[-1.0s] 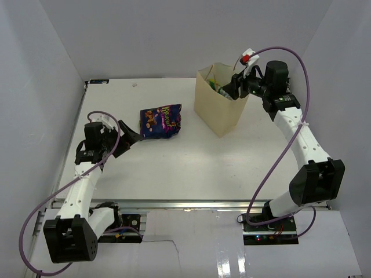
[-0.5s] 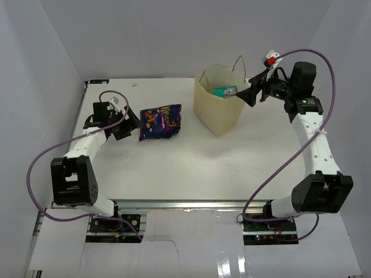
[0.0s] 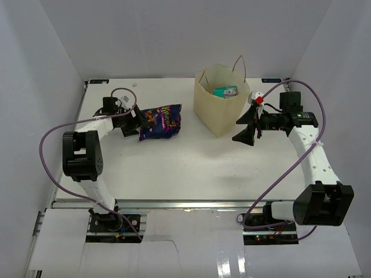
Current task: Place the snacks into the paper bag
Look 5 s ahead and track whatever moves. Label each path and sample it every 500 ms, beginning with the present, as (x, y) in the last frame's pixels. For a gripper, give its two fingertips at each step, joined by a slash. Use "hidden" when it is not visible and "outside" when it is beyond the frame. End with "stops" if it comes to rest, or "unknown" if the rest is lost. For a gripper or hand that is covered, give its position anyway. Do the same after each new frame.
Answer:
purple snack bag: (161, 122) (161, 121) (162, 126) (163, 139) (164, 152) (163, 158) (162, 159) (166, 153) (186, 117) (219, 34) (220, 59)
robot's left gripper: (139, 132)/(150, 125) (145, 135)/(154, 130) (151, 133)/(152, 132) (155, 147)/(156, 146) (156, 152)/(157, 151) (157, 154)/(157, 153) (156, 152)/(157, 151) (149, 136)/(154, 132) (137, 135)/(146, 132) (131, 141)/(144, 137) (131, 146)/(143, 142)
robot's right gripper: (232, 138)/(236, 122) (229, 149)/(230, 134) (217, 161)/(216, 144) (200, 163)/(195, 144) (176, 166)/(172, 143) (163, 167)/(165, 147) (161, 160)/(161, 155) (173, 156)/(173, 153) (184, 114)/(185, 112) (228, 33)/(230, 30) (224, 62)/(225, 61)

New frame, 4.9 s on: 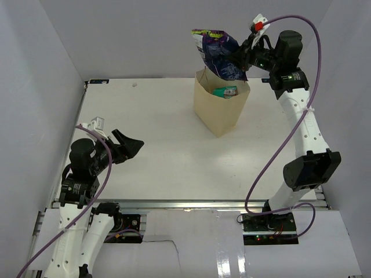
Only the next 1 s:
purple snack bag: (220, 54) (219, 76) (218, 85)
robot's right gripper: (225, 54)/(226, 53) (223, 72)/(224, 71) (221, 72)/(234, 59)

